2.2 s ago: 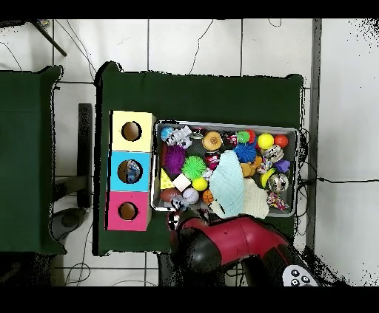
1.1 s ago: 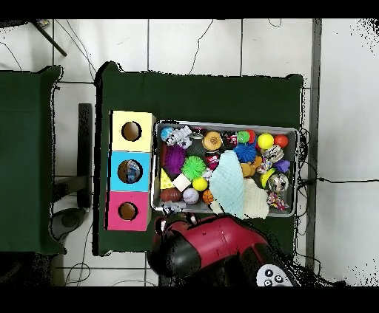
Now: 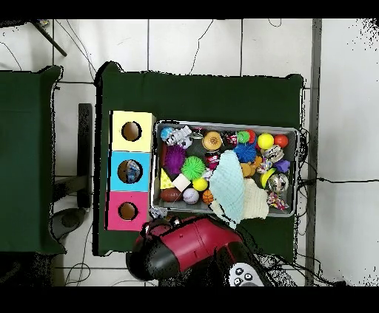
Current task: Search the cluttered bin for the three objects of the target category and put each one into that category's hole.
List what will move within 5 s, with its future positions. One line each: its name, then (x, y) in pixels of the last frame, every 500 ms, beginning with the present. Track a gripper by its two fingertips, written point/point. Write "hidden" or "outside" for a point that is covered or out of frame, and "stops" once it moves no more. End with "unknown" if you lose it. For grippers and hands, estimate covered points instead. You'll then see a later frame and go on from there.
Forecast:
clear capsule ball with toy inside: (158, 215) (155, 216) (192, 188) (198, 197) stops
gripper: (163, 218)/(167, 217) (159, 222)/(163, 221) (155, 224)/(155, 224) (157, 218)/(157, 218) (163, 215)/(163, 215) (175, 215)/(175, 215) (192, 210)/(192, 210) (193, 207)/(193, 207) (191, 208)/(195, 208) (187, 209)/(200, 208) (188, 214)/(199, 213)

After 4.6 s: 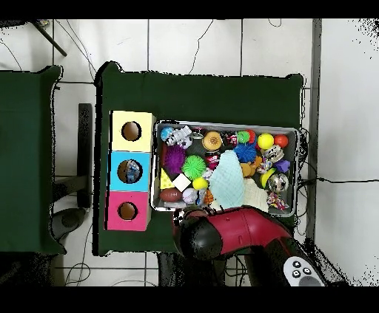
gripper: (187, 210)/(199, 209) (188, 214)/(199, 213) (189, 216)/(200, 215) (189, 216)/(200, 214) (186, 204)/(196, 200) (185, 201)/(195, 197) (193, 205)/(203, 202) (198, 204)/(202, 203) (202, 204)/(202, 204) (204, 203)/(204, 203) (211, 199)/(214, 199)

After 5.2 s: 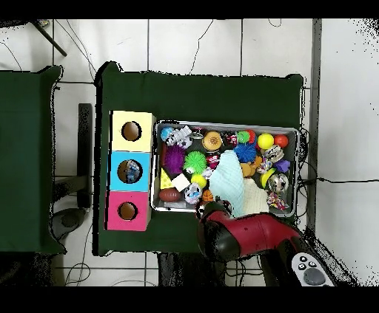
clear capsule ball with toy inside: (194, 193) (193, 193) (193, 193) (193, 191) (194, 190) (199, 193) (207, 189) (209, 184) (211, 180) (209, 176) (207, 175)
gripper: (209, 199)/(215, 198) (205, 194)/(217, 194) (203, 194)/(215, 193) (191, 192)/(203, 191) (183, 195)/(195, 194) (183, 199)/(194, 198) (190, 198)/(201, 198) (202, 193)/(213, 193) (206, 187)/(217, 187) (203, 184)/(210, 184) (205, 183)/(205, 183)

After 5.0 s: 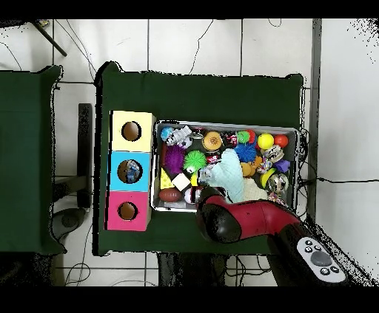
clear capsule ball with toy inside: (207, 175) (207, 175) (209, 174) (206, 174) (191, 179) (174, 186) (167, 189) (165, 178) stops
gripper: (205, 183)/(205, 183) (206, 182)/(206, 182) (209, 181)/(209, 181) (210, 181)/(210, 181) (195, 185)/(195, 185) (178, 191)/(178, 191) (168, 197)/(168, 197) (164, 201)/(164, 201) (166, 208)/(166, 208) (162, 214)/(174, 214) (162, 211)/(175, 212)

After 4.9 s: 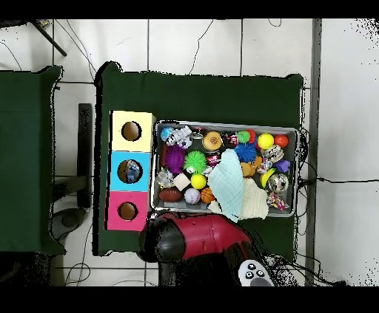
gripper: (162, 213)/(175, 214) (162, 205)/(174, 206) (160, 210)/(171, 211) (158, 213)/(169, 213) (162, 213)/(173, 212) (163, 213)/(174, 212) (165, 212)/(176, 211) (167, 212)/(178, 211) (172, 212)/(183, 211) (174, 200)/(186, 199) (173, 193)/(185, 193)

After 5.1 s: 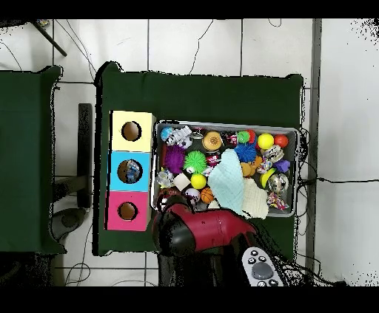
clear capsule ball with toy inside: (165, 178) (165, 178) (165, 178) (165, 178) (167, 176) (168, 174) (169, 175) (169, 176) (168, 178) (170, 180) (173, 181)
gripper: (172, 192)/(184, 192) (170, 188)/(182, 188) (167, 186)/(178, 186) (165, 185)/(175, 185) (166, 183)/(177, 182) (171, 182)/(173, 182) (171, 183)/(171, 183) (169, 183)/(169, 183) (168, 186)/(168, 186) (171, 190)/(171, 190) (173, 192)/(173, 192)

